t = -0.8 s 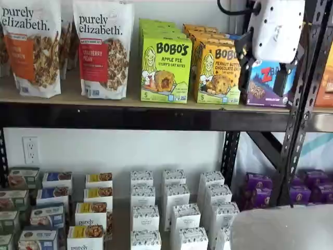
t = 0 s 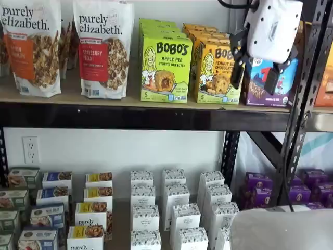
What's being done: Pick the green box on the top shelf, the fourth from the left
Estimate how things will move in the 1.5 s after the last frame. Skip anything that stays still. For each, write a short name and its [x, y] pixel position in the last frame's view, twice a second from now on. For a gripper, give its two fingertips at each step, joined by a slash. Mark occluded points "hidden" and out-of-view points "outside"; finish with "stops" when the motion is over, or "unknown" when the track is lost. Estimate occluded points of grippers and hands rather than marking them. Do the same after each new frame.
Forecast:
white robot gripper with black fingers: [235, 87]/[270, 93] [225, 83]/[260, 90] [213, 77]/[247, 84] [197, 65]/[231, 73]

